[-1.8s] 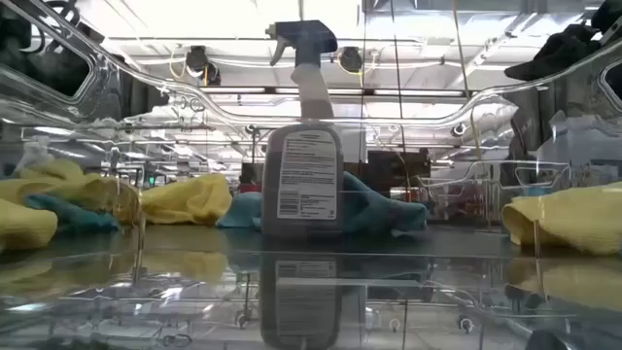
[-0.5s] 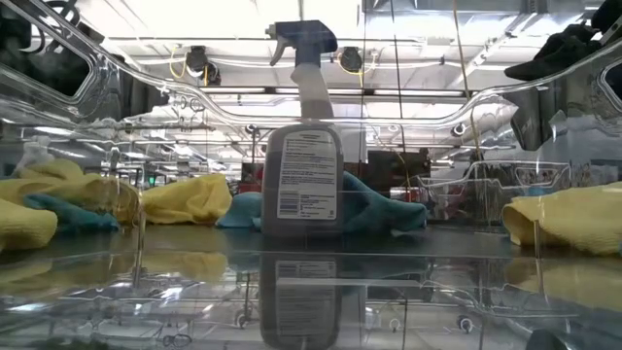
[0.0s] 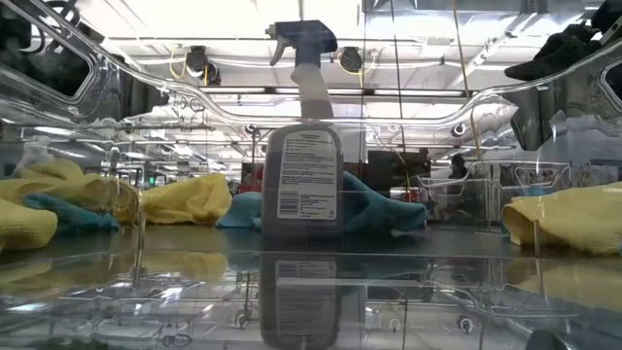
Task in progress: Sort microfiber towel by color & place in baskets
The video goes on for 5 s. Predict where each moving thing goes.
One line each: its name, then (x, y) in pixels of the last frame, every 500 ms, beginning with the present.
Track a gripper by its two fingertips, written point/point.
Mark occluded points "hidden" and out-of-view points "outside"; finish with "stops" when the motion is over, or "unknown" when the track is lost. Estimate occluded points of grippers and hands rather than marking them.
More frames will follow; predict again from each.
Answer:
yellow microfiber towel: (573, 219) (573, 219) (573, 219) (573, 219) (573, 219) (573, 219) (573, 219) (573, 219) (570, 220) (560, 220) (545, 153)
robot's right gripper: (509, 88)/(499, 102) (509, 88)/(499, 102) (509, 87)/(499, 102) (509, 88)/(499, 102) (505, 82)/(496, 97) outside/(489, 7) (486, 8)/(466, 38) outside/(596, 114) outside outside (585, 122)/(584, 123)

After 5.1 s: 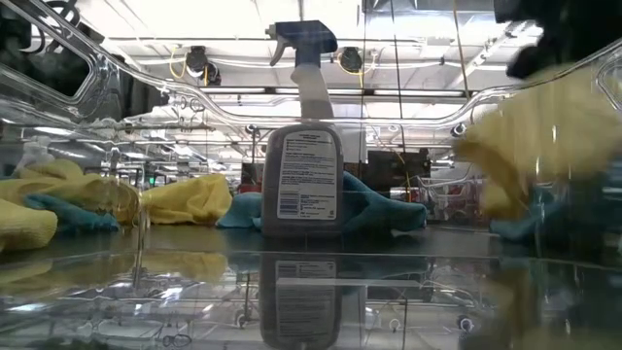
yellow microfiber towel: (542, 136) (510, 47) (522, 23) (482, 42) (442, 61) (420, 92) (426, 138) (432, 185) stops
teal microfiber towel: (554, 216) (555, 182) (552, 212) (551, 214) (550, 216) (549, 217) hidden hidden hidden hidden hidden
robot's right gripper: (564, 98)/(564, 98) outside outside outside outside outside outside (588, 83)/(508, 109) outside/(573, 168) outside/(591, 254) (594, 270)/(591, 269)

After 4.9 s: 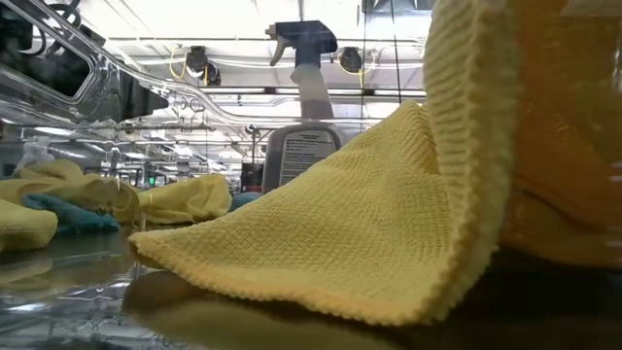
robot's right gripper: (600, 273)/(593, 270) (529, 192)/(529, 192) (472, 83)/(472, 83) (469, 65)/(469, 65) (477, 93)/(477, 93) (489, 159)/(489, 159) (498, 180)/(500, 179) (497, 148)/(503, 150) (500, 75)/(491, 100) (547, 3)/(512, 53) outside/(611, 36)

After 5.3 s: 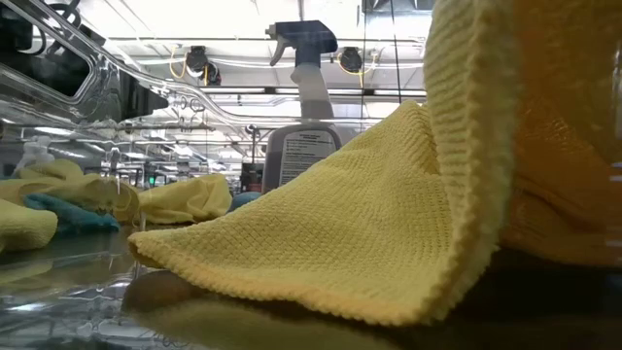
robot's right gripper: outside outside outside outside outside outside outside outside outside (472, 9)/(472, 9) (466, 48)/(466, 48)

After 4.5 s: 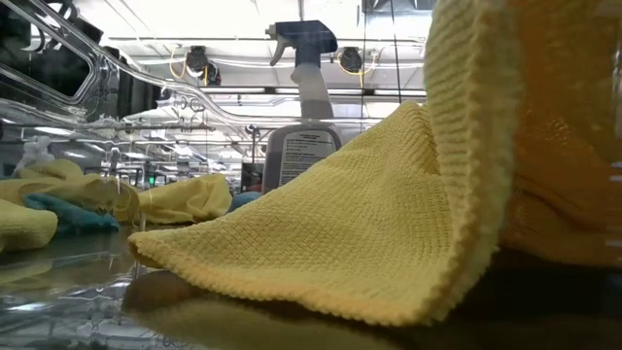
robot's right gripper: (472, 9)/(472, 9) (466, 48)/(466, 48) (473, 114)/(473, 114) (475, 169)/(475, 169) (475, 200)/(475, 200) (478, 228)/(479, 228) (475, 205)/(481, 203) (469, 136)/(477, 140) (496, 61)/(495, 82) (523, 12)/(509, 45) outside/(566, 28)

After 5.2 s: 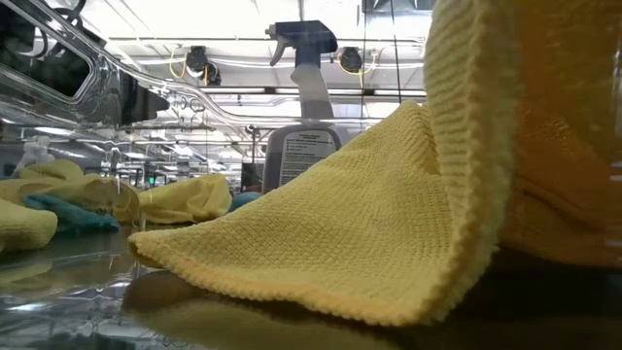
yellow microfiber towel: (432, 185) (432, 185) (432, 185) (432, 185) (432, 185) (432, 185) (432, 185) (432, 185) (432, 185) (432, 185) (440, 208)
yellow microfiber towel: hidden hidden hidden hidden hidden hidden hidden hidden (394, 24) (361, 20) (339, 70)
robot's left gripper: (158, 115)/(171, 105) (158, 115)/(171, 105) (158, 115)/(171, 105) (158, 116)/(171, 105) (158, 116)/(171, 105) (168, 87)/(171, 64) (169, 82)/(170, 57) (170, 84)/(170, 60) (170, 87)/(170, 64) (170, 91)/(171, 69) (170, 93)/(171, 71)
robot's right gripper: outside/(615, 28) outside outside outside outside outside outside outside outside outside outside

